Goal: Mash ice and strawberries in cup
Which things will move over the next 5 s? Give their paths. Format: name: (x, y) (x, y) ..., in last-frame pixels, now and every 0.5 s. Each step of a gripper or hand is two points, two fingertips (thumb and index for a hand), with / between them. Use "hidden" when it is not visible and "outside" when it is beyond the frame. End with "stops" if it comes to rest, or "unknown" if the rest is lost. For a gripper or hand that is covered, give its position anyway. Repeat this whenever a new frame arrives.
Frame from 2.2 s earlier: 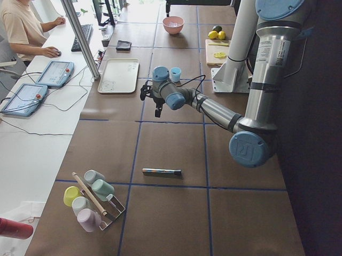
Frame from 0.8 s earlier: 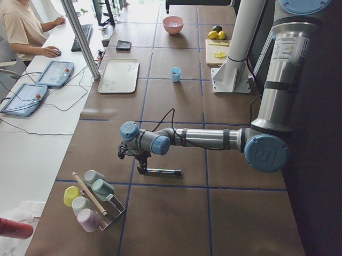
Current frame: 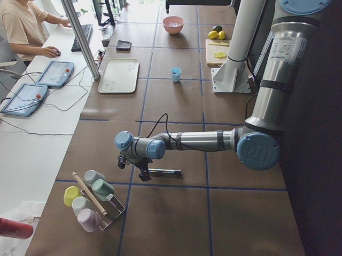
steel muddler with black tip: (162, 172) (162, 172) (162, 170) (162, 169) (162, 152) (164, 114) (167, 76) (164, 58) (165, 51) (169, 53) (173, 55)
robot's left gripper: (151, 180)/(152, 164) (154, 179)/(155, 165) (155, 176)/(156, 165) (155, 172)/(156, 167) (150, 156)/(151, 152) (154, 112)/(156, 108) (160, 72)/(163, 69) (158, 52)/(161, 50) (161, 46)/(164, 44) (166, 48)/(169, 46) (170, 51)/(174, 50)

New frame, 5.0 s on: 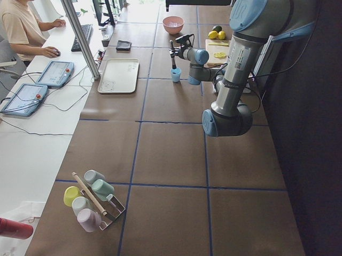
steel muddler with black tip: (173, 55) (173, 58) (174, 61) (174, 62) (173, 60) (171, 56) (168, 51) (159, 63) (156, 87) (160, 121) (164, 147)
robot's left gripper: (170, 51)/(174, 50) (171, 54)/(174, 52) (171, 56)/(174, 55) (171, 57)/(174, 56) (171, 57)/(175, 56) (172, 49)/(176, 47) (164, 46)/(168, 45) (153, 55)/(156, 53) (146, 87)/(149, 84) (151, 127)/(153, 123) (159, 154)/(159, 150)

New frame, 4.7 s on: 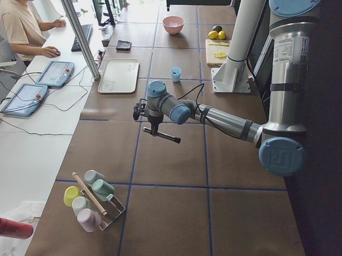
steel muddler with black tip: (161, 135) (166, 157) (166, 164) (167, 168) (167, 170) stops
hand on the right: (62, 26)/(66, 25) (62, 26)/(66, 25) (66, 28)/(70, 28) (69, 30)/(74, 31) stops
robot's left gripper: (156, 139)/(156, 135) (159, 162)/(160, 158) (159, 169)/(160, 165) (160, 171)/(160, 167) (160, 172)/(160, 166) (156, 169)/(158, 155) (151, 159)/(154, 143) (148, 172)/(153, 154) (149, 182)/(154, 163) (152, 187)/(156, 168) (152, 186)/(155, 167)
robot's right gripper: (169, 13)/(169, 9) (169, 13)/(169, 9) (169, 13)/(169, 9) (169, 13)/(169, 8) (169, 13)/(169, 8) (169, 13)/(169, 8) (170, 12)/(171, 8) (173, 9)/(173, 4) (175, 6)/(175, 2) (177, 4)/outside (178, 4)/outside

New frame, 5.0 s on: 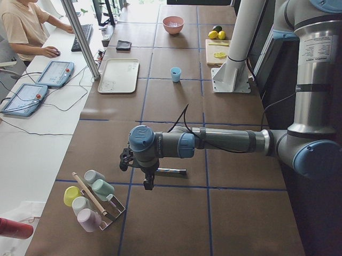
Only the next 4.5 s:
robot's left gripper: (152, 186)/(155, 167) (152, 185)/(155, 166) (152, 185)/(155, 166) (151, 183)/(155, 164) (152, 182)/(155, 164) (151, 182)/(156, 164) (156, 184)/(160, 166) (158, 183)/(163, 164) stops

